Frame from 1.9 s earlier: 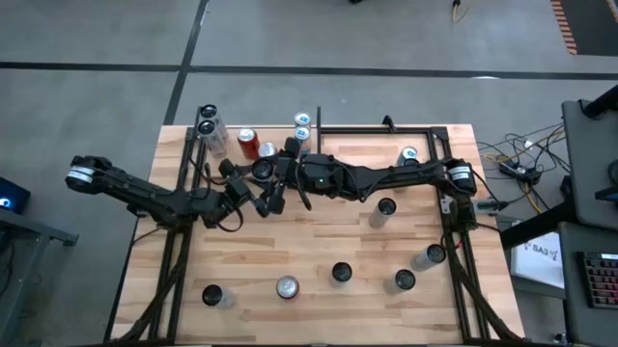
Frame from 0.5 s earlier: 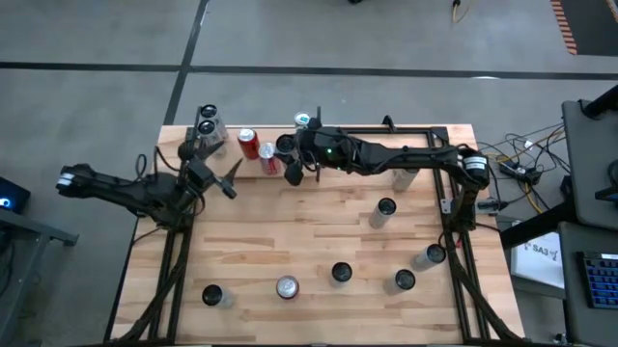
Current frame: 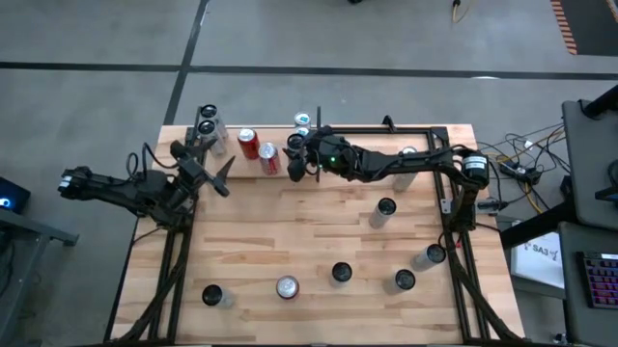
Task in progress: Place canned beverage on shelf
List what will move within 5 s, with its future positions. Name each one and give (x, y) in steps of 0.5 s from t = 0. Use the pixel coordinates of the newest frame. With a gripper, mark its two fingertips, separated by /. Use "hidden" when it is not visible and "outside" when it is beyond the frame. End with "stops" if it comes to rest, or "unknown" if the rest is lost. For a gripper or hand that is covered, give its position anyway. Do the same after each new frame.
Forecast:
tall silver can with black top: (295, 152) (293, 160) (295, 158) (293, 158) (291, 160) (289, 163) (281, 178) (279, 198) stops
robot's left gripper: (218, 140)/(235, 155) (218, 140)/(234, 156) (218, 140)/(234, 156) (218, 140)/(235, 156) (218, 140)/(235, 156) (218, 140)/(235, 156) (251, 175)/(256, 198) (263, 179)/(268, 201) (271, 180)/(275, 202) (276, 180)/(281, 209) (282, 174)/(289, 203)
robot's right gripper: (284, 148)/(293, 138) (281, 153)/(292, 144) (282, 150)/(293, 142) (282, 151)/(293, 143) (278, 152)/(290, 144) (281, 151)/(293, 143) (266, 180)/(271, 164) (266, 198)/(269, 180) stops

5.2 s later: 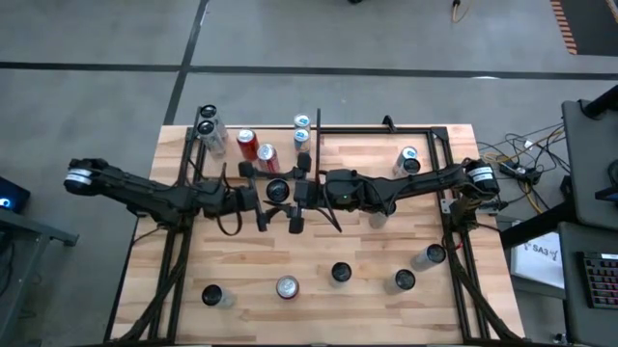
tall silver can with black top: (278, 197) (275, 188) (269, 176) (264, 170) (264, 168) (273, 161) (283, 154) hidden hidden hidden hidden
robot's left gripper: (284, 175)/(291, 201) (283, 174)/(288, 191) (268, 160)/(277, 174) (266, 156)/(275, 170) (266, 156)/(275, 170) (264, 154)/(277, 174) (241, 143)/(258, 165) (219, 138)/(237, 160) (215, 139)/(232, 161) stops
robot's right gripper: (264, 197)/(267, 178) (264, 198)/(268, 177) (272, 187)/(278, 162) (269, 183)/(276, 158) (258, 175)/(265, 154) (264, 168)/(271, 151) (276, 155)/(283, 140) (276, 158)/(282, 144) (276, 159)/(282, 145) (277, 160)/(284, 147) (272, 158)/(279, 145)

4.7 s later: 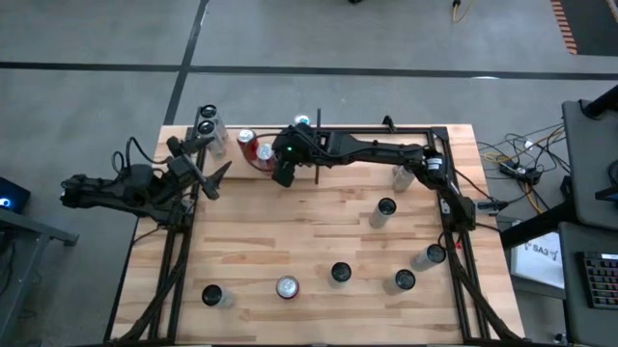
robot's right gripper: (275, 160)/(282, 147) (272, 157)/(279, 144) (272, 160)/(280, 144) (273, 157)/(281, 141) (272, 151)/(279, 135) (292, 166)/(294, 159) (286, 155)/(286, 155) (285, 151)/(285, 151) (284, 148)/(284, 148) (280, 143)/(280, 143) (280, 129)/(280, 129)

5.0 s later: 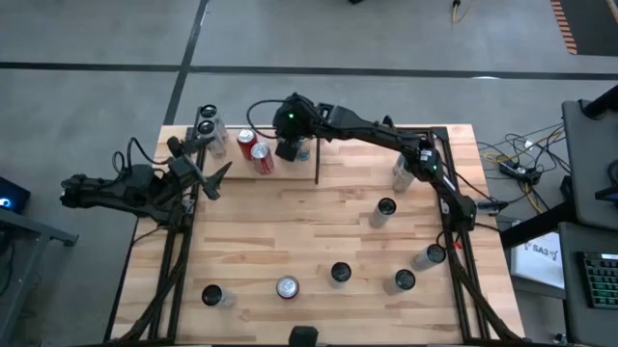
tall silver can with black top: hidden (285, 144) (285, 143) (285, 143) (285, 138) (285, 131) stops
robot's left gripper: (216, 139)/(232, 161) (216, 139)/(232, 161) (216, 139)/(232, 161) (216, 139)/(232, 161) (216, 139)/(232, 161) (216, 139)/(232, 161) (216, 139)/(232, 161) (233, 160)/(240, 185) (258, 182)/(259, 207) (270, 216)/(269, 242) (274, 248)/(272, 275)
robot's right gripper: (280, 129)/(280, 129) (274, 129)/(274, 129) (274, 125)/(274, 125) (275, 141)/(275, 141) (279, 136)/(279, 136) (282, 129)/(282, 129) (278, 128)/(278, 128) (300, 142)/(300, 142) (319, 183)/(319, 182) (319, 204)/(319, 204) (323, 214)/(323, 214)

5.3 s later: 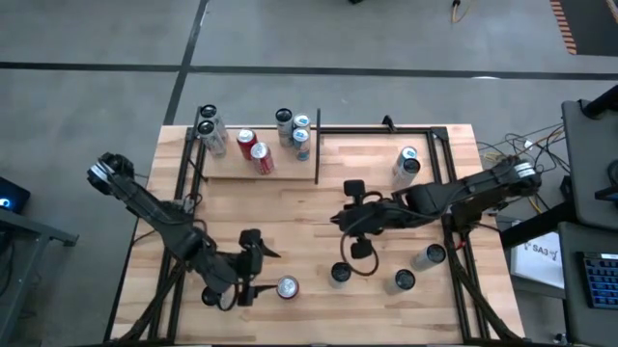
red soda can: (288, 287) (288, 287) (288, 287) (288, 287) (288, 287) (287, 287) (285, 286) (266, 241) (241, 185) (235, 166) (238, 164)
robot's left gripper: (280, 258)/(278, 286) (285, 273)/(282, 300) (286, 270)/(283, 301) (289, 266)/(286, 295) (293, 274)/(289, 303) (295, 276)/(292, 303) (295, 278)/(293, 300) (276, 226)/(279, 248) (228, 156)/(242, 168) (229, 157)/(245, 166) (229, 153)/(244, 161)
robot's right gripper: (330, 220)/(330, 220) (330, 220)/(330, 220) (330, 220)/(330, 220) (330, 220)/(330, 220) (334, 222)/(334, 222) (336, 226)/(336, 226) (336, 225)/(336, 225) (336, 226)/(336, 226) (331, 216)/(331, 216) (326, 193)/(326, 193) (323, 192)/(323, 192)

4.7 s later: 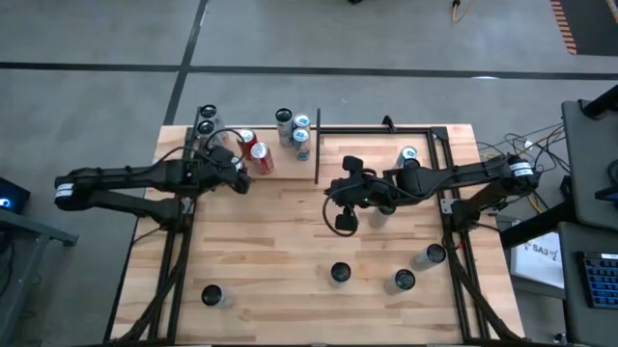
red soda can: (238, 168) (238, 161) (239, 159) (243, 158) stops
robot's left gripper: (230, 158)/(245, 167) (231, 151)/(247, 158) (233, 149)/(249, 155) (238, 147)/(255, 153) (239, 146)/(257, 153) (239, 146)/(256, 153) (238, 146)/(257, 154) (235, 139)/(255, 149) (236, 142)/(254, 159) (231, 173)/(242, 192) (233, 173)/(237, 178)

